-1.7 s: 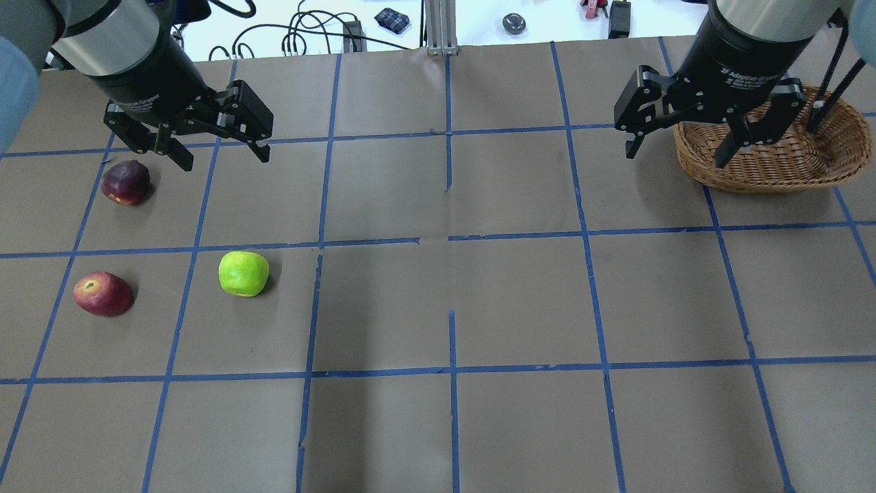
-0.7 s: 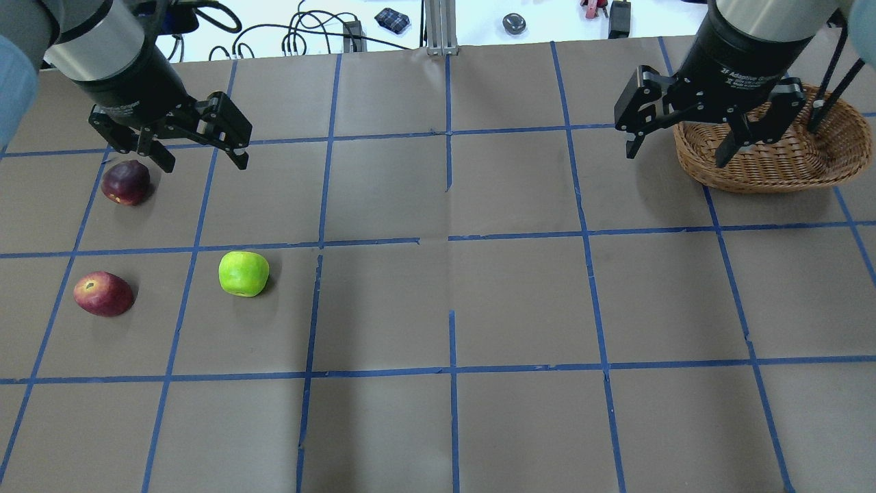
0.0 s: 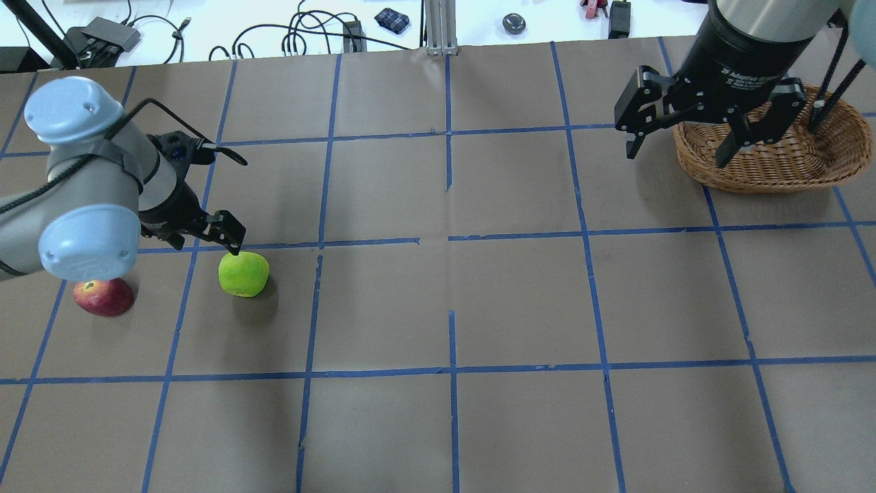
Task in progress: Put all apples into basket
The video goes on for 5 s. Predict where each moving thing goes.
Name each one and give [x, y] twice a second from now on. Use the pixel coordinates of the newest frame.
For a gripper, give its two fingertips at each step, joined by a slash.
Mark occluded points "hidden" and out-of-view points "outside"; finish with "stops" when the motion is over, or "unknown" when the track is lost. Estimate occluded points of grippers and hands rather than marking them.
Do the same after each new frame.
green apple: [244, 273] [259, 261] [274, 250] [290, 238] [351, 237] [418, 237] [442, 237] stops
robot's left gripper: [184, 243]/[236, 247] [210, 265]/[257, 269] [220, 265]/[260, 269] [260, 240]/[300, 232] [368, 231]/[403, 210] [418, 245]/[456, 217] [394, 220]/[435, 190] [277, 211]/[328, 197] [135, 215]/[191, 218] [78, 240]/[126, 250] [71, 259]/[115, 273]
robot's right gripper: [632, 153]/[713, 161] [631, 153]/[713, 162] [631, 154]/[713, 162] [631, 154]/[713, 163] [634, 149]/[715, 159] [641, 149]/[719, 160] [644, 154]/[718, 166] [593, 157]/[658, 169] [474, 186]/[531, 196] [427, 217]/[479, 218] [423, 238]/[471, 231]

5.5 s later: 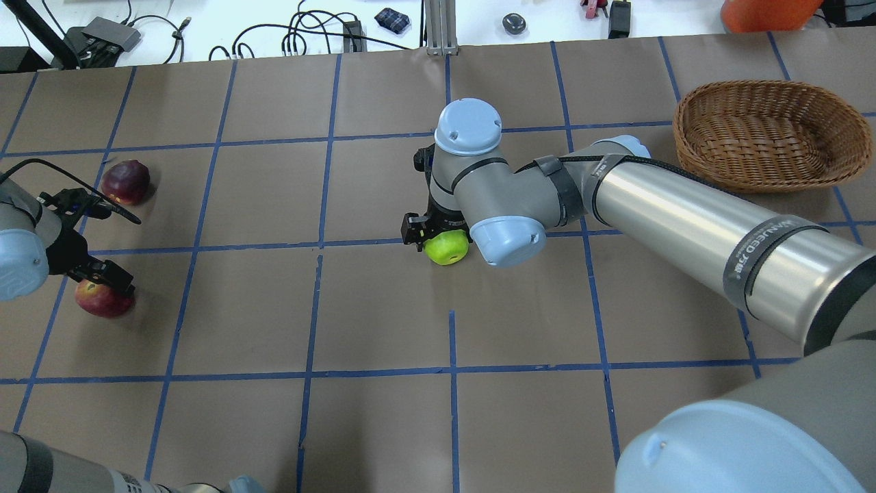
green apple: [446, 242] [452, 237] [480, 199] [546, 146] [667, 105] [741, 109] [798, 110] [811, 112] [805, 115] [815, 118] [813, 117]
red apple: [105, 294] [108, 297] [114, 284] [154, 247] [292, 215] [408, 221] [428, 228] stops
robot's left gripper: [89, 281]/[130, 292] [98, 289]/[137, 299] [100, 282]/[133, 289] [155, 232]/[193, 233] [277, 216]/[317, 208] [395, 226]/[428, 207] [411, 245]/[452, 220] [348, 204]/[394, 183] [225, 158]/[277, 150] [123, 149]/[168, 154] [102, 154]/[146, 163]
robot's right gripper: [421, 247]/[467, 240] [427, 245]/[470, 238] [457, 199]/[502, 197] [532, 131]/[579, 134] [639, 106]/[687, 107] [712, 112]/[759, 107] [783, 117]/[831, 105] [802, 119]/[856, 105] [787, 109]/[842, 97] [654, 114]/[708, 109] [492, 171]/[544, 177]

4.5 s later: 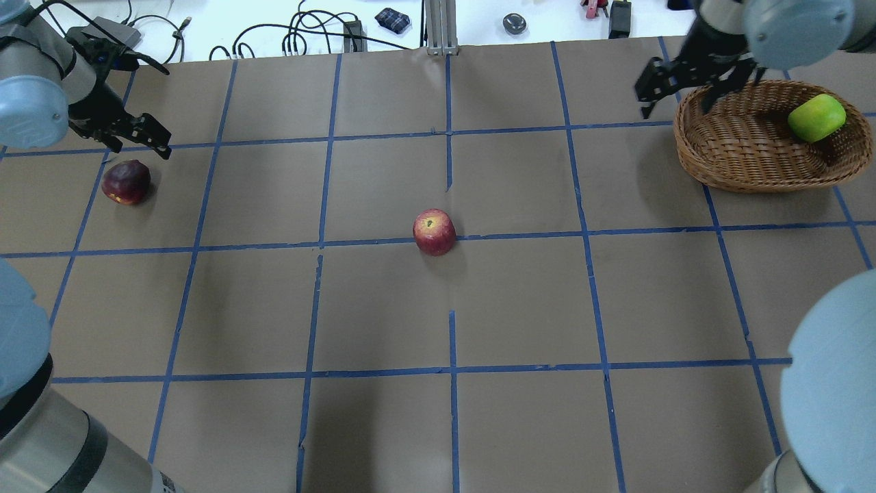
red apple: [434, 231] [434, 231] [434, 231] [434, 231] [434, 231] [440, 225] [510, 186] [636, 142] [717, 133] [770, 129] [794, 129]
dark purple-red apple: [126, 182] [126, 182] [126, 182] [126, 179] [147, 171] [221, 168] [322, 180] [395, 189] [430, 223] [447, 236] [449, 230]
robot's left gripper: [121, 149]/[167, 154] [102, 154]/[145, 164] [104, 171]/[143, 183] [108, 177]/[145, 187] [128, 171]/[161, 176] [206, 169]/[243, 163] [305, 190]/[343, 176] [384, 198]/[418, 179] [422, 242]/[459, 222] [421, 233]/[463, 210] [367, 195]/[420, 176]
robot's right gripper: [644, 116]/[699, 112] [487, 173]/[539, 180] [430, 207]/[480, 215] [415, 221]/[463, 231] [409, 227]/[455, 238] [416, 231]/[455, 240] [474, 185]/[516, 195] [617, 138]/[664, 147] [708, 127]/[758, 127] [751, 138]/[799, 136] [771, 135]/[817, 130]

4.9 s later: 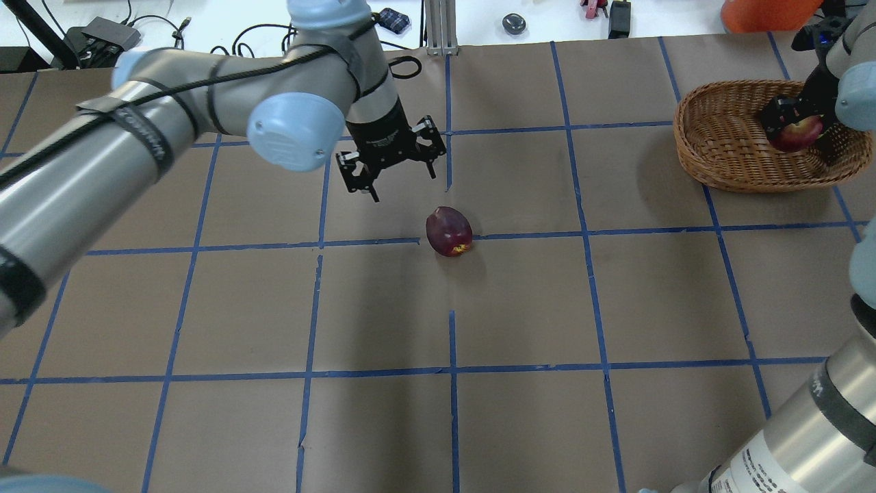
red apple: [795, 129] [787, 131] [778, 132] stops
dark purple-red apple: [449, 230] [449, 230] [449, 230] [449, 230] [449, 230] [449, 230] [449, 230] [449, 230] [449, 231] [450, 232] [467, 209]
robot's left gripper: [377, 198]/[428, 177] [301, 184]/[367, 175] [244, 169]/[313, 170] [218, 158]/[288, 161] [215, 153]/[285, 156] [212, 151]/[282, 153] [204, 149]/[274, 150] stops
robot's right gripper: [771, 135]/[817, 130] [768, 137]/[813, 132] [767, 130]/[820, 124] [750, 115]/[805, 111] [612, 120]/[668, 124] [489, 151]/[542, 161] [429, 193]/[480, 203] [431, 213]/[480, 216] [425, 223]/[473, 227] [427, 235]/[473, 237] [436, 218]/[478, 220]

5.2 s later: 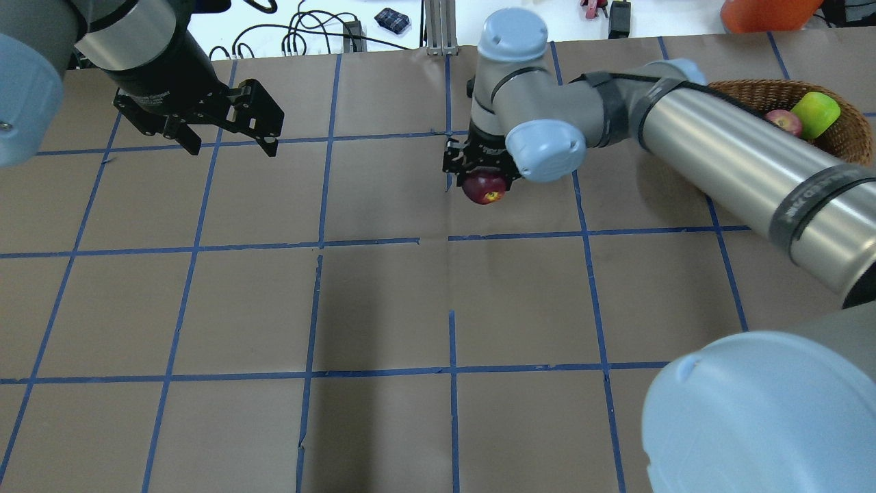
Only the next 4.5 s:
dark purple-red apple: [485, 182] [624, 111] [764, 102] [769, 124] [757, 128] [744, 130] [731, 131] [731, 131] hidden hidden
robot's left gripper: [203, 149]/[273, 150] [202, 149]/[273, 150] [202, 149]/[272, 150] [202, 149]/[272, 150] [202, 149]/[272, 150] [202, 149]/[272, 150] [202, 149]/[272, 150] [196, 164]/[267, 164] stops
robot's right gripper: [461, 184]/[505, 188] [589, 110]/[639, 113] [731, 105]/[782, 104] [743, 119]/[791, 121] [719, 116]/[767, 123] [715, 94]/[772, 99] [723, 103]/[798, 108] [662, 154]/[747, 156] [643, 202]/[725, 208] [626, 222]/[707, 226]

